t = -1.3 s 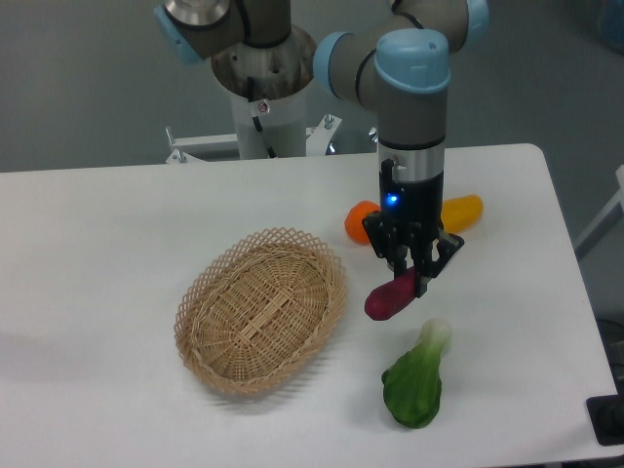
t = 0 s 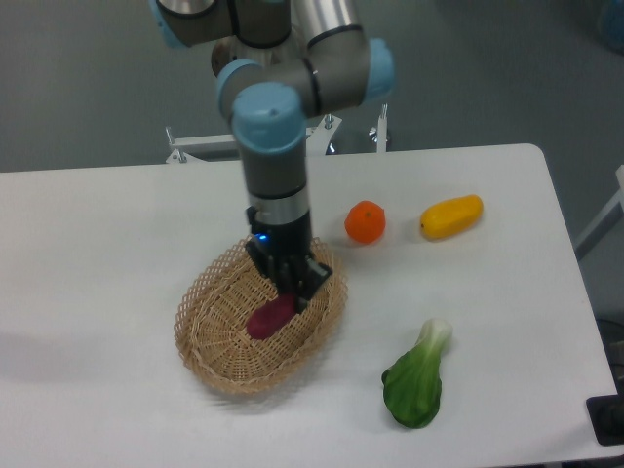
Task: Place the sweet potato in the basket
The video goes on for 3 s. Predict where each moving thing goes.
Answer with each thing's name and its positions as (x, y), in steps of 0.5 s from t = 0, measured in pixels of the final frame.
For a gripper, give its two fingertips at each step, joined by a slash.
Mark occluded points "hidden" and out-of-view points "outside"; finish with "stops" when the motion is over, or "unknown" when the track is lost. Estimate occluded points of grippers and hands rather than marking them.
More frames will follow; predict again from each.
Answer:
purple sweet potato: (273, 316) (249, 316) (247, 319) (254, 321) stops
gripper: (299, 308)/(290, 303) (273, 308)/(265, 301) (275, 315)/(258, 300) (282, 322)/(245, 294) (303, 329)/(259, 305) (397, 290)/(341, 277) (467, 234)/(415, 206)

